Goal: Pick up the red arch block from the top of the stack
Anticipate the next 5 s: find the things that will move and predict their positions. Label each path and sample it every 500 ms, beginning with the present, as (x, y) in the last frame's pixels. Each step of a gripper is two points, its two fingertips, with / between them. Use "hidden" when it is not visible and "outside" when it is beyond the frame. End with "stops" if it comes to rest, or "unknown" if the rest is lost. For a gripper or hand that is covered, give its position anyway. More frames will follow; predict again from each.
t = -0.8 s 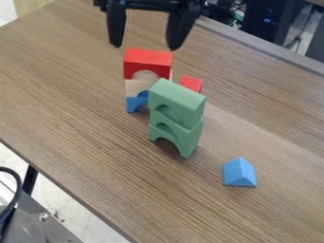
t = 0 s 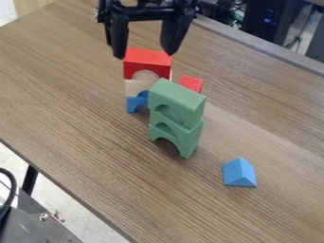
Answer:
red arch block: (147, 64) (147, 64) (147, 64) (147, 64) (147, 68) (141, 75) (138, 75) (139, 57) (148, 45) (158, 41) (166, 50)
green arch block: (177, 102) (177, 102) (177, 102) (177, 102) (177, 102) (174, 105) (172, 107) stops
black robot gripper: (120, 58)/(170, 55) (126, 54)/(166, 43) (132, 49)/(163, 30) (137, 59)/(160, 41) (136, 69)/(153, 55) (129, 77)/(144, 64) (125, 76)/(140, 62) (125, 58)/(142, 44) (132, 45)/(152, 31) (139, 39)/(163, 25) (150, 47)/(171, 34)

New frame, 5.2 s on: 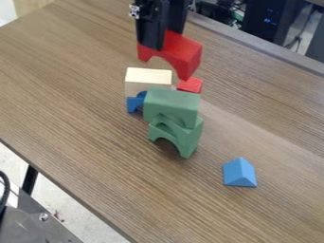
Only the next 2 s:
red arch block: (170, 53) (167, 53) (154, 45) (127, 43) (103, 31)
black robot gripper: (155, 50)/(174, 37) (154, 50)/(172, 37) (142, 43)/(157, 31) (115, 41)/(128, 30) (91, 28)/(103, 18)

